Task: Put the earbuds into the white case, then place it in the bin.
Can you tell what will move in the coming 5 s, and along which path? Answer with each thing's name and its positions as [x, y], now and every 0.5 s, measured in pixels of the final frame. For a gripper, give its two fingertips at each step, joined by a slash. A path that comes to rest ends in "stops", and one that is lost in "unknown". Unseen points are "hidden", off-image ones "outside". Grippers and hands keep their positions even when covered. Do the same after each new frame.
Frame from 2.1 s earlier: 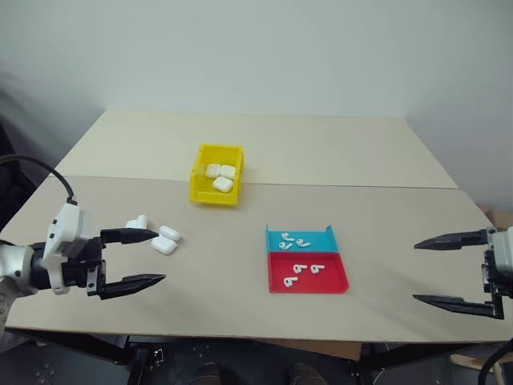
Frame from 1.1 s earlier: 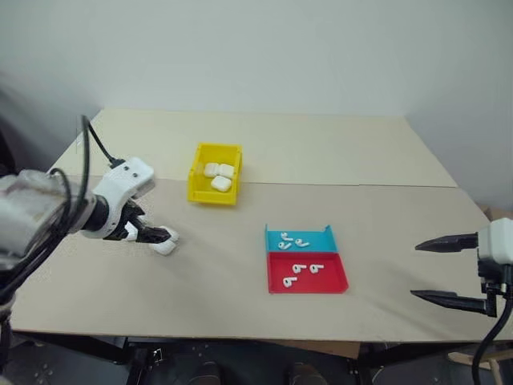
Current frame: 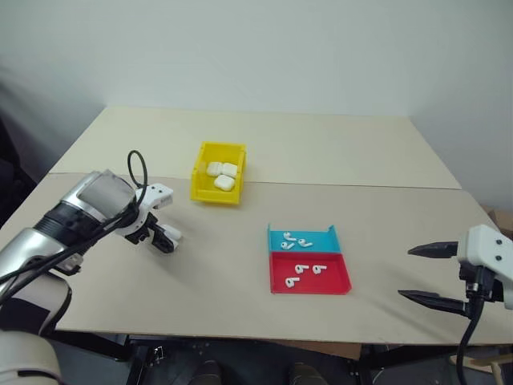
white earbud case: [166, 241] [170, 231] [172, 221] [221, 218] [224, 247] [230, 262] stops
left gripper: [158, 233]/[172, 250] [162, 224]/[178, 244] [165, 212]/[181, 235] [216, 212]/[236, 237] [220, 234]/[239, 266] [228, 245]/[244, 282] stops
right gripper: [407, 252]/[398, 291] [408, 252]/[398, 290] [409, 251]/[399, 290] [373, 237]/[382, 285] [331, 253]/[341, 283] [317, 259]/[323, 286] [313, 261]/[317, 283] [311, 263]/[316, 280] [310, 264]/[314, 278] [309, 265]/[312, 275] [309, 266]/[311, 272]

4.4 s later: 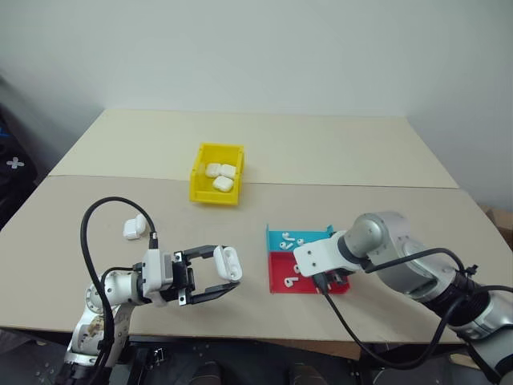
white earbud case: [228, 264] [228, 264] [228, 265] [228, 264] [224, 270] [216, 280] [213, 284] stops
white earbud: [299, 268] [299, 268] [299, 268] [289, 269] [285, 269] hidden hidden hidden [285, 269] hidden hidden
left gripper: [226, 247]/[240, 282] [226, 248]/[240, 283] [226, 248]/[240, 283] [227, 247]/[240, 283] [222, 252]/[236, 289] [215, 262]/[225, 298] [213, 266]/[222, 302] stops
right gripper: [309, 265]/[313, 275] [309, 265]/[311, 273] [309, 267]/[310, 271] [313, 260]/[314, 264] [309, 259]/[310, 265] [294, 268]/[296, 279] [287, 272]/[289, 285] [293, 271]/[294, 285] [297, 272]/[299, 286] [289, 269]/[290, 283] [286, 273]/[288, 286]

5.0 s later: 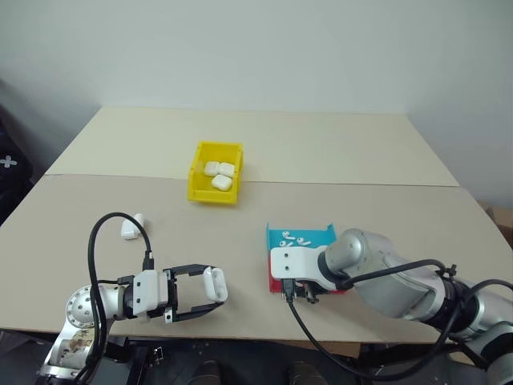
white earbud case: [216, 285] [216, 285] [216, 285] [216, 284] [216, 284] [217, 284] [236, 248] [261, 233] [286, 217] [285, 219] [285, 222]
white earbud: hidden hidden hidden hidden hidden hidden [309, 199] [311, 185] [312, 171] [297, 187] [292, 194]
left gripper: [216, 268]/[224, 303] [216, 268]/[224, 303] [216, 268]/[224, 302] [216, 267]/[224, 301] [216, 267]/[224, 301] [217, 267]/[226, 301] [232, 232]/[248, 269] [257, 215]/[276, 259] [282, 198]/[304, 249] [281, 199]/[304, 250] [281, 202]/[303, 253]
right gripper: [286, 273]/[288, 286] [285, 273]/[286, 286] [285, 275]/[286, 287] [285, 277]/[286, 285] [285, 278]/[286, 284] [287, 278]/[288, 283] [307, 197]/[305, 205] [306, 180]/[302, 194] [305, 164]/[299, 182] [290, 180]/[284, 197] [286, 187]/[280, 203]

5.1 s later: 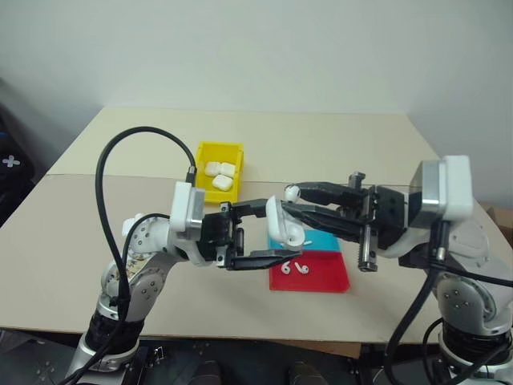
white earbud case: [285, 222] [287, 226] [287, 227] [287, 228] [287, 230] [288, 231] [270, 240] [236, 263] [209, 270] [202, 262] [210, 261]
white earbud: [292, 195] [290, 200] [290, 203] [290, 206] [288, 211] [287, 216] [269, 227] [235, 252] [205, 256] [197, 248] [208, 247]
left gripper: [281, 203]/[302, 253] [284, 206]/[303, 256] [284, 208]/[304, 258] [284, 208]/[304, 259] [284, 209]/[304, 260] [284, 210]/[304, 260] [267, 220]/[282, 267] [235, 243]/[250, 290] [224, 248]/[230, 298] [223, 239]/[225, 290] [227, 239]/[231, 288]
right gripper: [285, 188]/[280, 204] [284, 192]/[279, 209] [284, 196]/[280, 213] [284, 195]/[280, 216] [285, 192]/[280, 219] [286, 188]/[280, 223] [318, 181]/[312, 216] [319, 192]/[315, 218] [306, 201]/[306, 222] [301, 195]/[302, 217] [292, 178]/[292, 195]

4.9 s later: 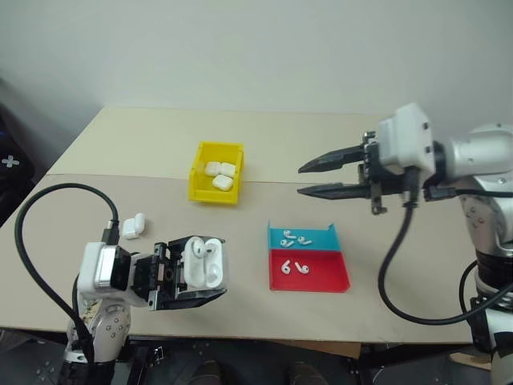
white earbud case: [204, 263] [234, 254] [242, 251] [249, 247] [256, 245] [256, 245] [256, 246] [256, 246] [257, 242] stops
white earbud: [201, 249] [234, 242] [241, 239] [248, 236] [255, 234] [257, 240] [259, 245] [261, 249] [261, 245] [263, 242] [263, 233]
left gripper: [224, 240]/[227, 290] [236, 234]/[247, 278] [243, 232]/[254, 274] [249, 230]/[261, 270] [255, 228]/[267, 267] [255, 228]/[267, 267] [255, 228]/[267, 268] [255, 228]/[267, 268] [255, 226]/[267, 265] stops
right gripper: [297, 171]/[297, 191] [273, 209]/[273, 213] [267, 217]/[267, 221] [262, 226]/[262, 230] [260, 232]/[260, 235] [260, 231]/[260, 234] [261, 231]/[261, 234] [260, 225]/[260, 229] [291, 243]/[292, 246] [273, 256]/[273, 259] [265, 241]/[265, 244]

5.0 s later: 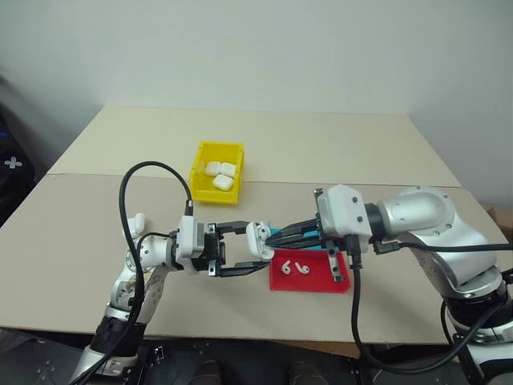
white earbud case: [260, 241] [242, 249] [224, 257] [223, 271] stops
white earbud: [263, 233] [275, 213] [286, 193] stops
left gripper: [257, 224]/[270, 262] [239, 232]/[253, 270] [221, 241]/[236, 277] [221, 253]/[233, 288] [223, 256]/[235, 291] [222, 257]/[232, 293] stops
right gripper: [265, 241]/[265, 244] [270, 231]/[270, 234] [275, 221]/[275, 225] [294, 252]/[296, 263] [286, 260]/[295, 271] [279, 257]/[290, 270] [278, 258]/[289, 271] [278, 261]/[288, 270] [281, 263]/[287, 269] stops

